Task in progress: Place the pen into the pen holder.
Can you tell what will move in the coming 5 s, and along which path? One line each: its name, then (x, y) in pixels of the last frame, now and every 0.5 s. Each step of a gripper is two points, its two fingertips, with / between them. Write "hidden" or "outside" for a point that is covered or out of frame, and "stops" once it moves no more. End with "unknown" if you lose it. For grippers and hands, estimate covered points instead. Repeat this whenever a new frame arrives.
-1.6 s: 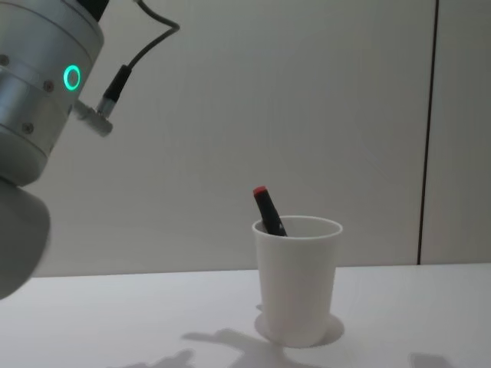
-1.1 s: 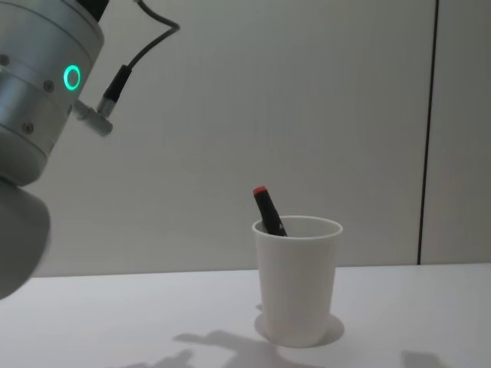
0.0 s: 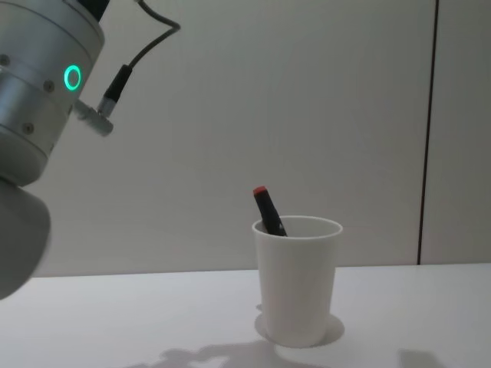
black pen: hidden hidden hidden hidden hidden hidden hidden hidden (369, 23) (365, 20) (360, 15)

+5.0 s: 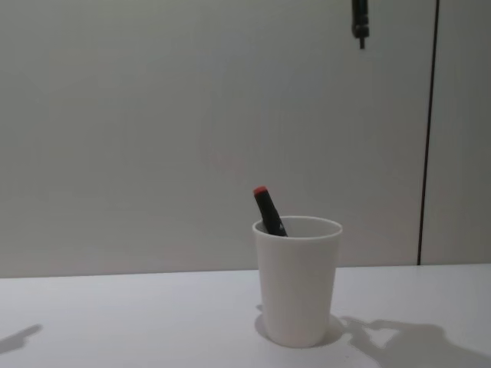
black pen: (360, 15) (337, 41) (315, 67) (306, 139) (297, 211) (291, 255) stops
right gripper: outside outside (291, 20)/(292, 22) (284, 65)/(286, 67) (277, 110)/(279, 112) (269, 141)/(273, 141) (264, 143)/(276, 143) (290, 116)/(305, 119) (367, 50)/(380, 54) (430, 2)/(441, 6) outside

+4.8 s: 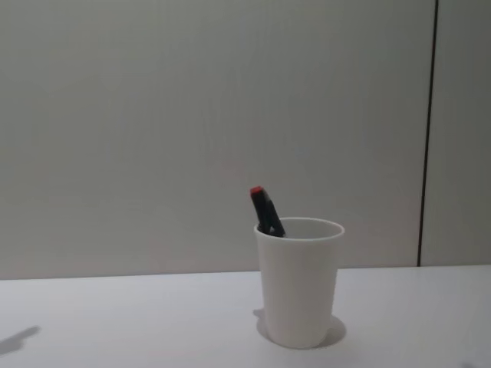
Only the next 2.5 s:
left gripper: outside outside outside (151, 141)/(221, 165) (165, 155)/(236, 179) (173, 164)/(244, 188)
right gripper: outside outside outside (444, 136)/(461, 143) (431, 177)/(473, 186) (423, 202)/(480, 212)

